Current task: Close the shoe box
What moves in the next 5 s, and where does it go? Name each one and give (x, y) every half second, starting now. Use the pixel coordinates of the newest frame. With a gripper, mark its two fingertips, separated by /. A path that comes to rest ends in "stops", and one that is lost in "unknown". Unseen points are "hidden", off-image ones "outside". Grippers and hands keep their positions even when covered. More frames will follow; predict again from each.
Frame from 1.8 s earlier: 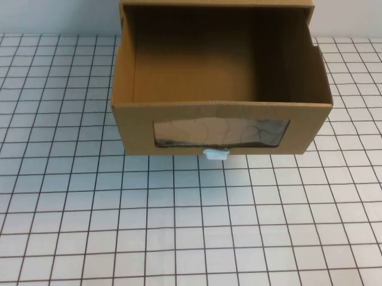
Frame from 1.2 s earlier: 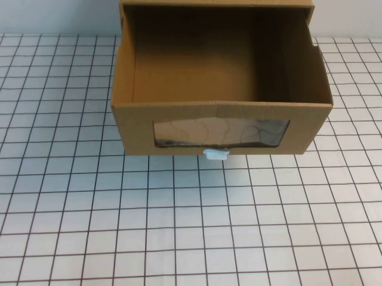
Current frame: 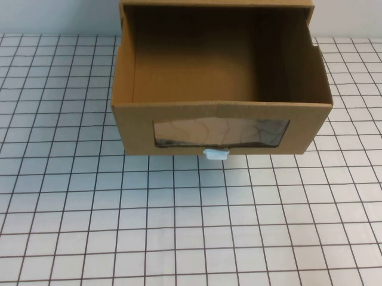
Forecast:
brown cardboard shoe box drawer: (220, 80) (220, 80) (220, 80) (220, 80) (220, 80) (220, 80) (220, 80) (220, 80) (220, 80) (219, 77) (218, 64)
robot's left gripper: outside outside outside outside outside (27, 52)/(27, 52) outside (192, 2)/(192, 2) (194, 1)/(194, 1) stops
robot's right gripper: outside outside outside outside outside (350, 106)/(350, 106) (250, 169)/(250, 169) (228, 171)/(228, 171) (194, 197)/(194, 197) (188, 176)/(188, 176) (187, 133)/(187, 133)

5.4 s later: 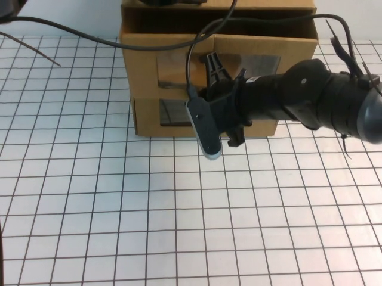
brown cardboard shoe box drawer: (218, 48) (217, 46) (217, 43) (217, 40) (216, 39) stops
robot's left gripper: (196, 5)/(196, 5) (196, 7)/(196, 7) (188, 5)/(188, 5) (188, 4)/(188, 4) (188, 3)/(188, 3) outside outside outside outside outside outside
robot's right gripper: (200, 108)/(200, 108) (201, 96)/(201, 96) (190, 92)/(190, 92) (217, 42)/(217, 42) (225, 36)/(225, 36) (208, 56)/(208, 56) outside outside outside outside outside

